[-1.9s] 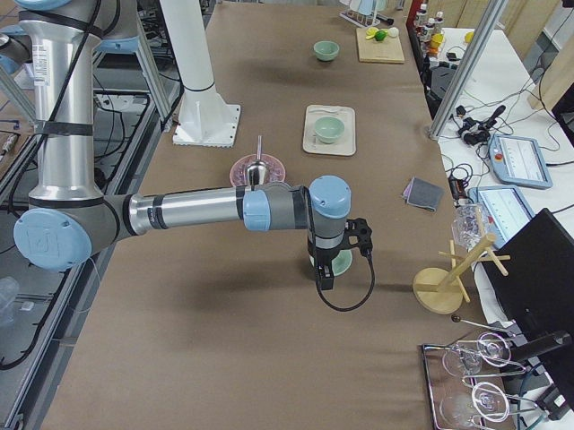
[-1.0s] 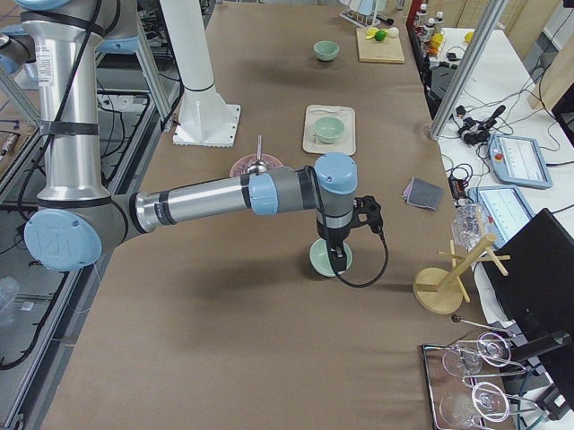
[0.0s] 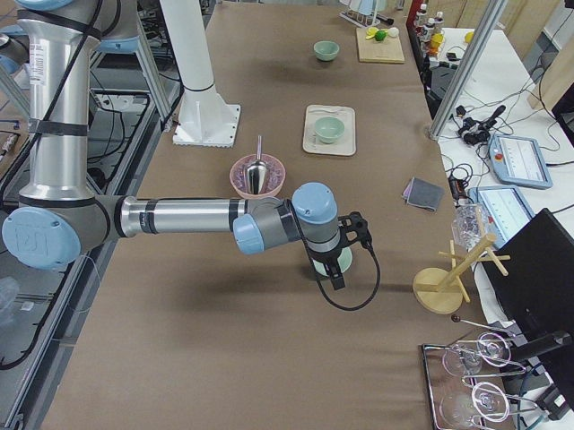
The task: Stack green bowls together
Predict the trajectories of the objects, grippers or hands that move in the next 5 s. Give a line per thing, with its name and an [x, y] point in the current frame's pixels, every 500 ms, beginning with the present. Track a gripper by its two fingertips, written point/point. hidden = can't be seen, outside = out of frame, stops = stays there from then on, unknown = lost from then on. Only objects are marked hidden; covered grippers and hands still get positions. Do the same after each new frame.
robot's left gripper: outside outside/[330, 4] [331, 11]/[330, 18] [329, 19]/[328, 27] [332, 30]/[331, 36] [331, 36]/[329, 42] [330, 38]/[328, 44] [329, 41]/[328, 45] stops
robot's right gripper: [326, 254]/[337, 283] [333, 248]/[340, 277] [340, 236]/[342, 264] [345, 231]/[345, 257] stops

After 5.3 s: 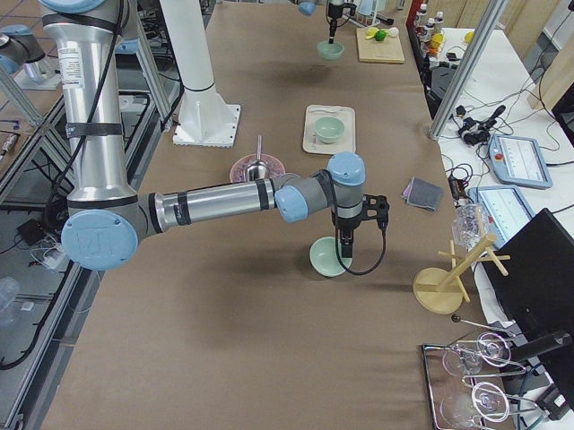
light green bowl: [330, 50] [337, 52] [339, 65] [338, 84] [337, 104] [339, 115] [338, 118] [335, 120] [332, 123] stops
robot's left gripper: [330, 44]/[330, 44] [336, 44]/[336, 44] [336, 55]/[336, 55] [331, 75]/[332, 76] [330, 94]/[330, 95] [331, 107]/[331, 107] [330, 109]/[330, 109] [326, 111]/[327, 112] [324, 113]/[325, 114] stops

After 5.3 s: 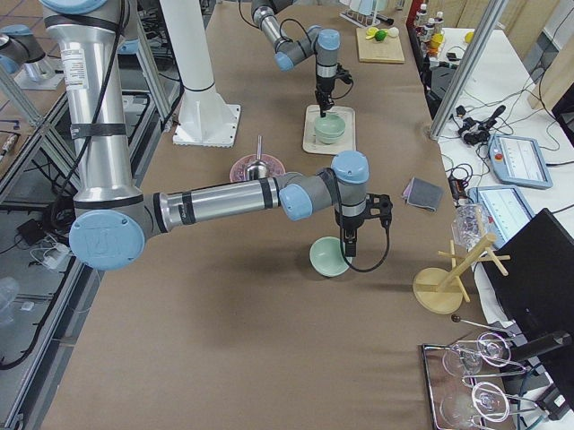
light green bowl: [330, 257] [330, 257] [330, 257] [330, 257] [330, 257] [330, 257] [330, 257] [330, 257] [330, 257] [338, 243] [348, 225]
robot's left gripper: [322, 117]/[322, 118] [322, 118]/[322, 118] [322, 117]/[324, 119] [323, 103]/[331, 111] [323, 69]/[328, 76] [329, 38]/[329, 45] [329, 27]/[328, 33] [329, 27]/[328, 33] [329, 27]/[328, 33] [332, 22]/[330, 28] outside/[336, 2]
robot's right gripper: [350, 229]/[350, 255] [349, 229]/[350, 255] [349, 229]/[350, 255] [349, 231]/[350, 257] [346, 236]/[346, 261] [339, 242]/[339, 267] [335, 260]/[336, 284] [332, 265]/[333, 284] [331, 266]/[332, 280] [333, 269]/[333, 270] [346, 251]/[346, 252]

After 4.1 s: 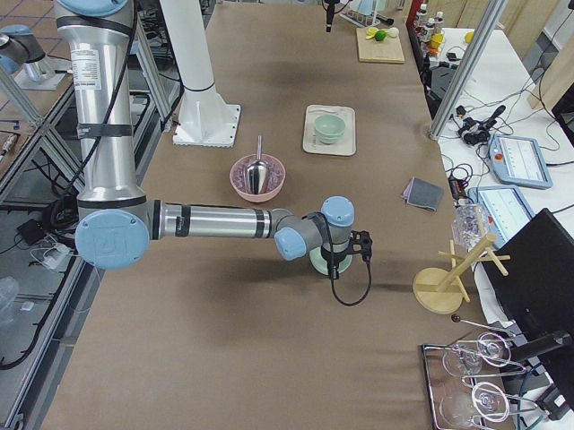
light green bowl: [330, 257] [340, 239] [350, 221] [357, 189] [359, 145] [351, 133] [341, 124] [333, 117] [332, 119] stops
robot's left gripper: [329, 27]/[328, 33] [333, 17]/[332, 24] outside outside outside stops
robot's right gripper: [331, 268]/[332, 278] [335, 266]/[335, 267] [349, 245]/[349, 246] [364, 201]/[364, 202] [357, 158]/[357, 159] [343, 132]/[342, 133] [330, 125]/[330, 126] [326, 125]/[325, 126] [327, 127]/[326, 127] stops

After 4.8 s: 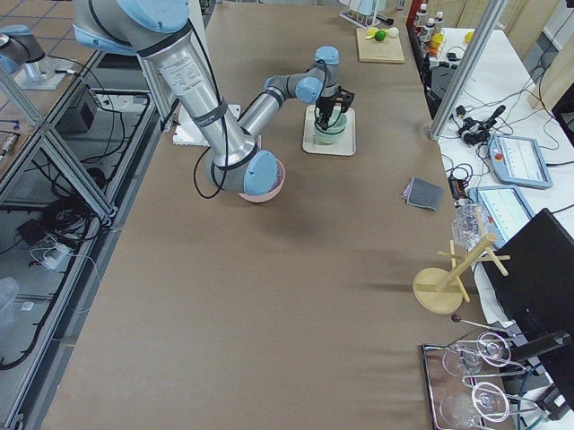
robot's right gripper: [325, 130]/[324, 130] [324, 132]/[324, 132] [325, 133]/[325, 134] [325, 133]/[325, 134] [325, 133]/[325, 134] [327, 133]/[326, 135] [331, 125]/[326, 137] [344, 129]/[342, 144] [363, 169]/[369, 187] [348, 238]/[357, 262] [331, 274]/[333, 306]

